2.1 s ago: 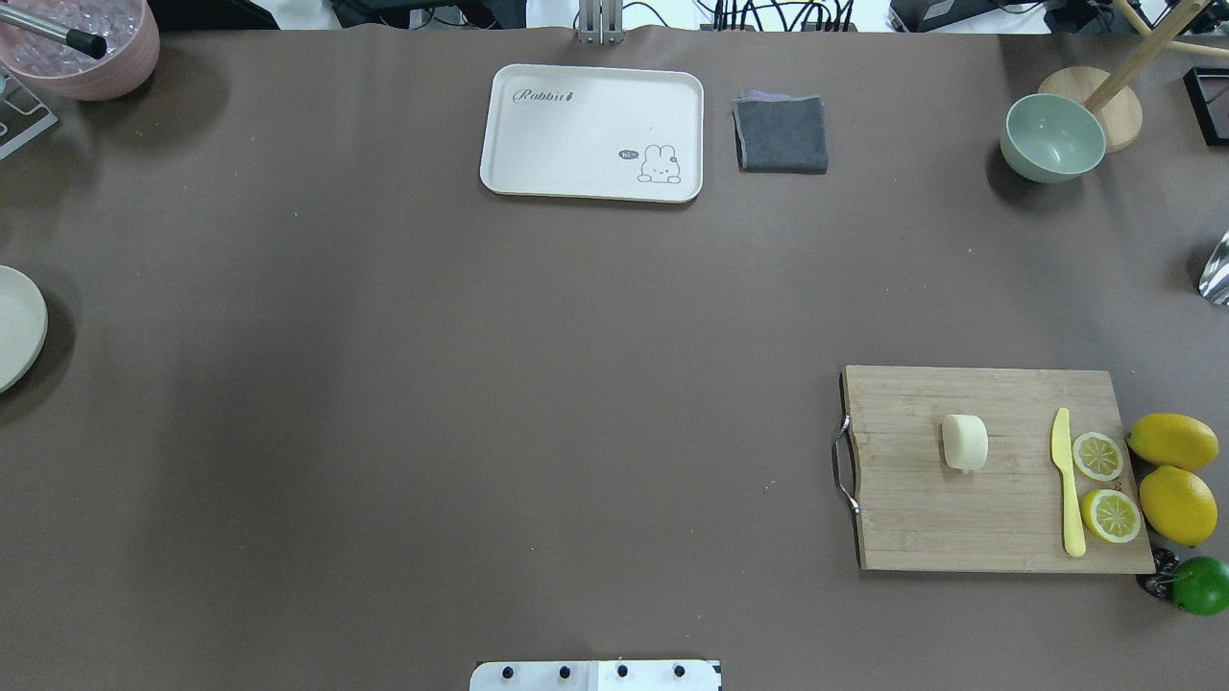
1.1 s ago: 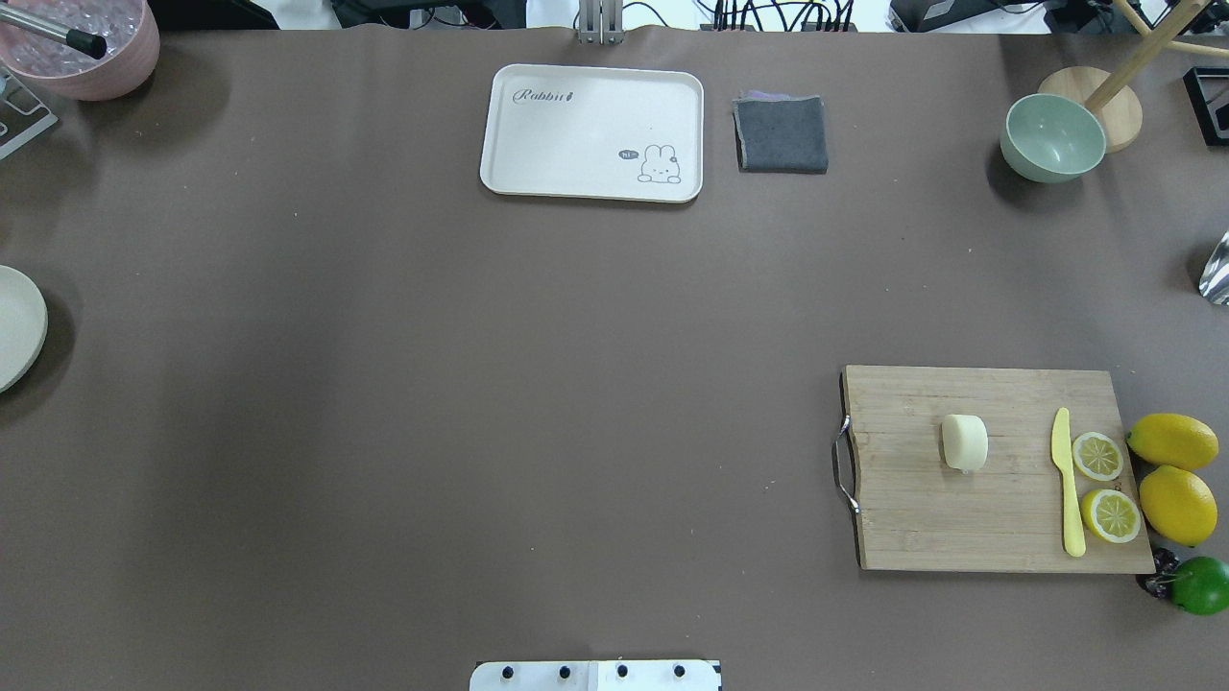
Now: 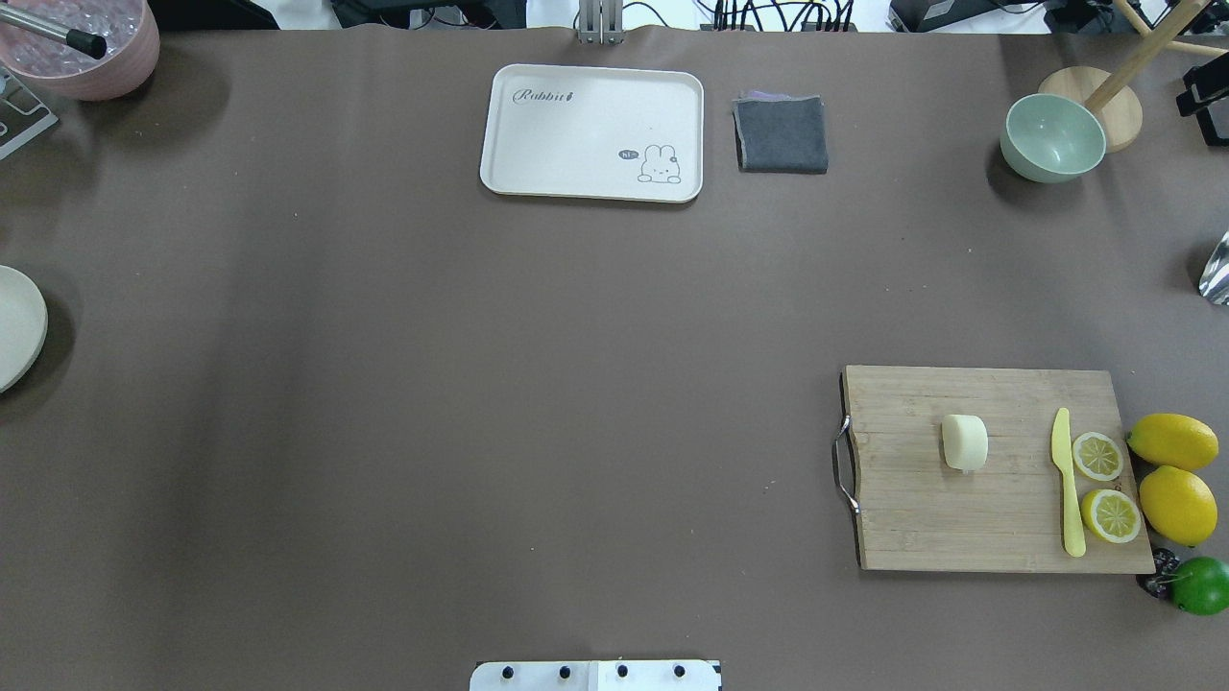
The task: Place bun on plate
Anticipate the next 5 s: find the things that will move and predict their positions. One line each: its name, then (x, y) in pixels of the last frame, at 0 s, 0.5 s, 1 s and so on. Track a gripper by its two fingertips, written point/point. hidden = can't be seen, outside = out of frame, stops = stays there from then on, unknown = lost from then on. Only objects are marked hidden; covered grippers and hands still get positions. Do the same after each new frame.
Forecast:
robot's right gripper: (1184, 106)/outside (1157, 103)/outside (1150, 108)/outside (1151, 108)/outside (1154, 101)/outside (1154, 100)/outside (1138, 103)/(1223, 84) (1116, 105)/(1200, 83) (1100, 103)/(1184, 79) (1090, 100)/(1173, 76) (1082, 93)/(1165, 67)

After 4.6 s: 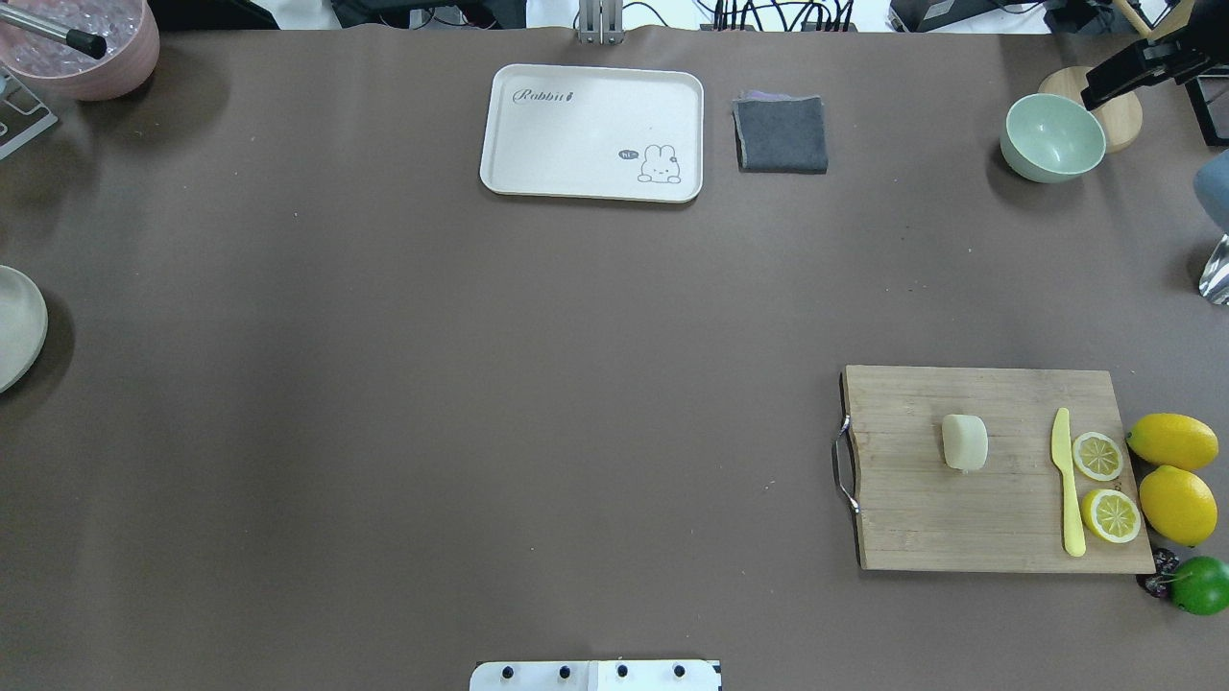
round white plate: (12, 330) (15, 322) (24, 310) (91, 238) (167, 181) (297, 211) (426, 241) (519, 275) (550, 318) (581, 360) (577, 361)
robot's left gripper: outside outside outside outside (74, 175)/(77, 175) (250, 195)/(253, 195) (355, 217)/(358, 217) (444, 277)/(447, 277) (490, 340)/(493, 340) (503, 353)/(506, 354) (495, 351)/(525, 355)
robot's right gripper: (1089, 100)/(1173, 75) (1081, 92)/(1164, 67) (1065, 106)/(1146, 80) (1058, 110)/(1138, 84) (1058, 111)/(1137, 85) (1054, 121)/(1133, 95) (1044, 131)/(1121, 106) (1033, 142)/(1108, 116) stops

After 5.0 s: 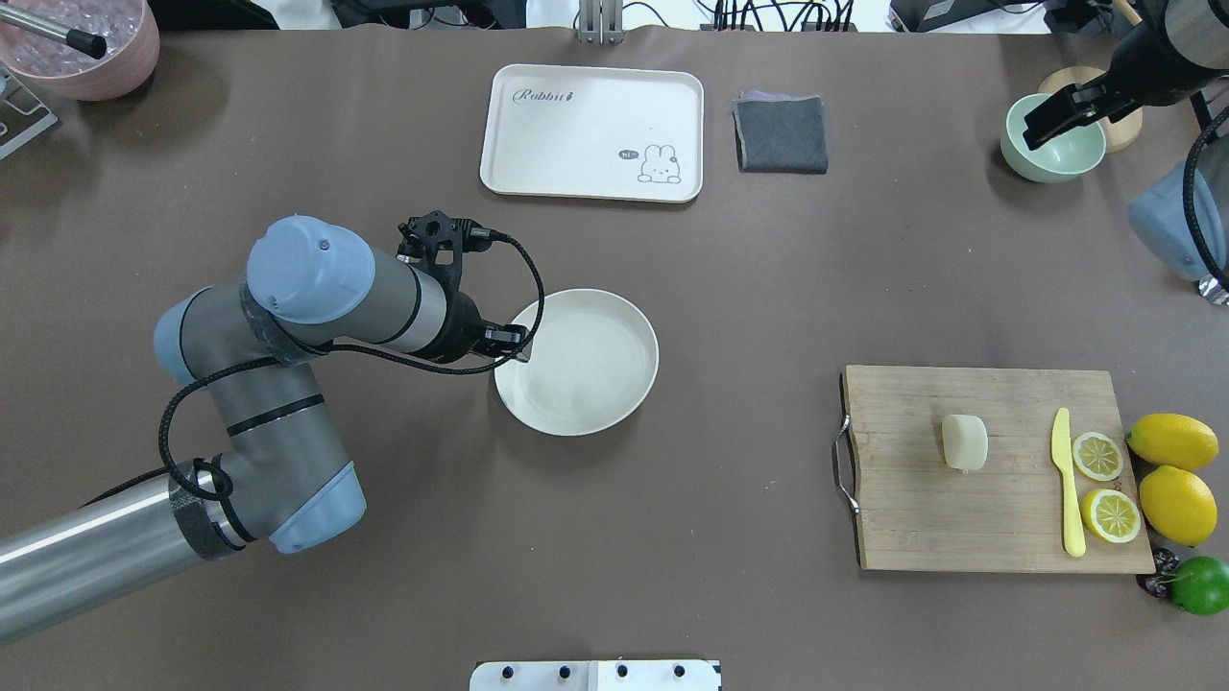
white steamed bun: (964, 441) (964, 441) (964, 441) (964, 441) (964, 441) (964, 441) (964, 441) (964, 441) (964, 441) (956, 438) (933, 408)
robot's left gripper: (497, 352)/(523, 355) (461, 312)/(525, 319) (400, 250)/(465, 260) (368, 216)/(434, 227) (352, 217)/(418, 228) (346, 223)/(411, 235) (341, 217)/(409, 229) (335, 219)/(403, 230) (323, 221)/(391, 232) (314, 226)/(382, 237) (304, 228)/(371, 239)
robot's right gripper: (1031, 141)/(1107, 114) (1001, 163)/(1073, 136) (984, 213)/(1052, 189) (988, 286)/(1053, 264) (995, 331)/(1059, 308) (964, 364)/(1027, 344) (911, 401)/(974, 388) (918, 419)/(983, 406) (925, 441)/(993, 430) (931, 443)/(965, 436) (927, 407)/(936, 406)

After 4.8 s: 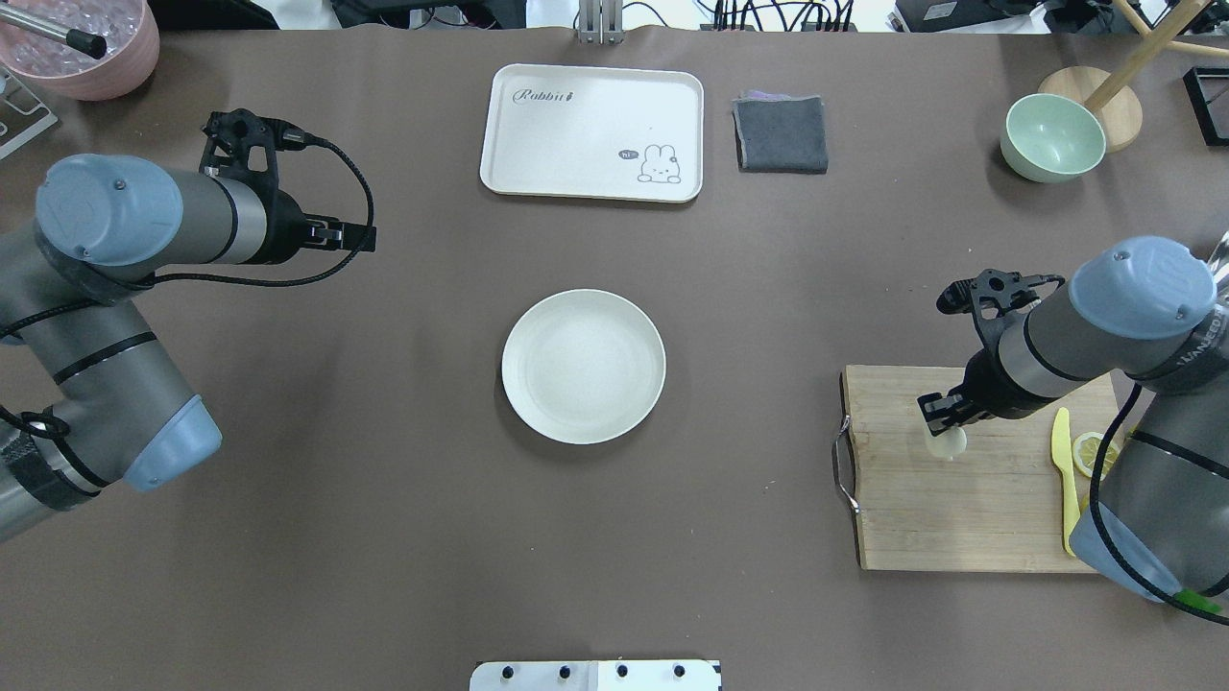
white steamed bun: (945, 432) (896, 362) (783, 296) (670, 296) (632, 306) (609, 328) (601, 344) stops
robot's left gripper: (306, 227)/(374, 238) (304, 229)/(371, 240) (307, 228)/(374, 239) (306, 229)/(374, 237) (307, 229)/(374, 236) (305, 230)/(373, 237) (304, 230)/(372, 237) (304, 219)/(372, 226) (298, 187)/(367, 194) (201, 106)/(270, 121) (20, 50)/(90, 61)
robot's right gripper: (933, 428)/(943, 426) (894, 357)/(903, 355) (777, 289)/(784, 288) (667, 287)/(674, 285) (615, 308)/(622, 305) (591, 334)/(599, 331) (568, 359)/(618, 340) (555, 359)/(621, 335) (596, 310)/(662, 290) (713, 208)/(777, 194) (874, 134)/(940, 132)

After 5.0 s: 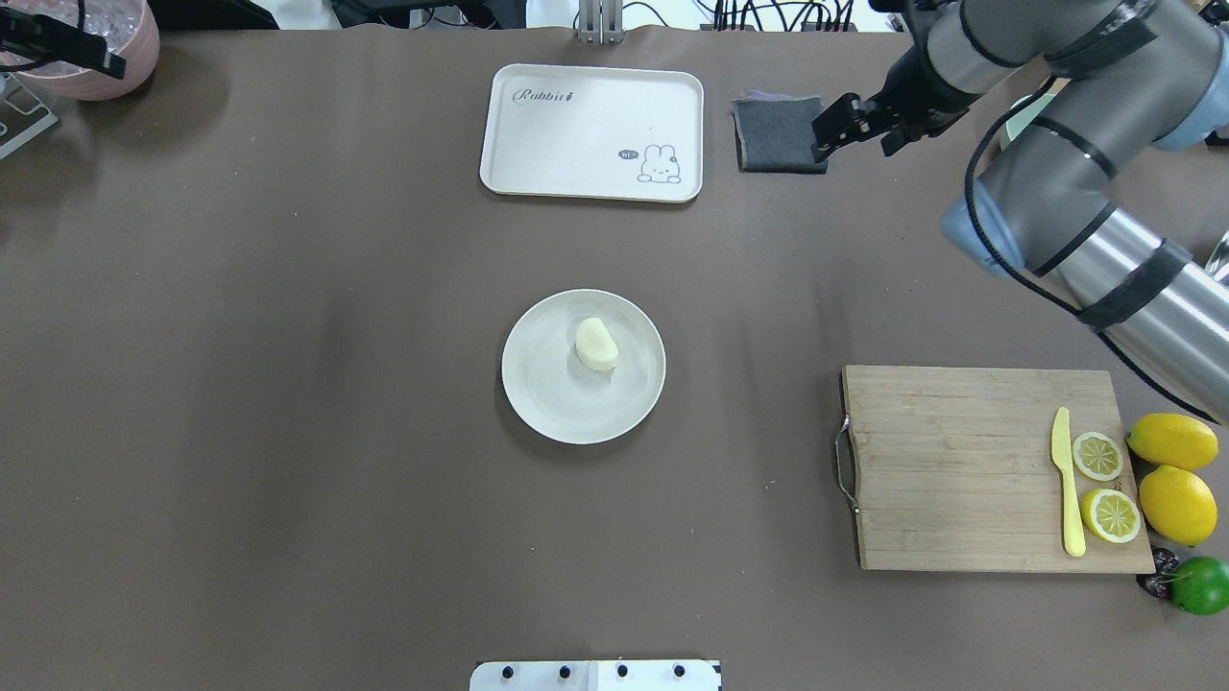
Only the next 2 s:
robot's left gripper: (33, 52)/(102, 64) outside outside outside outside
robot's right gripper: (862, 138)/(928, 136) (1008, 88)/(1080, 99) (1126, 100)/(1203, 108) (1175, 108)/outside (1204, 109)/outside

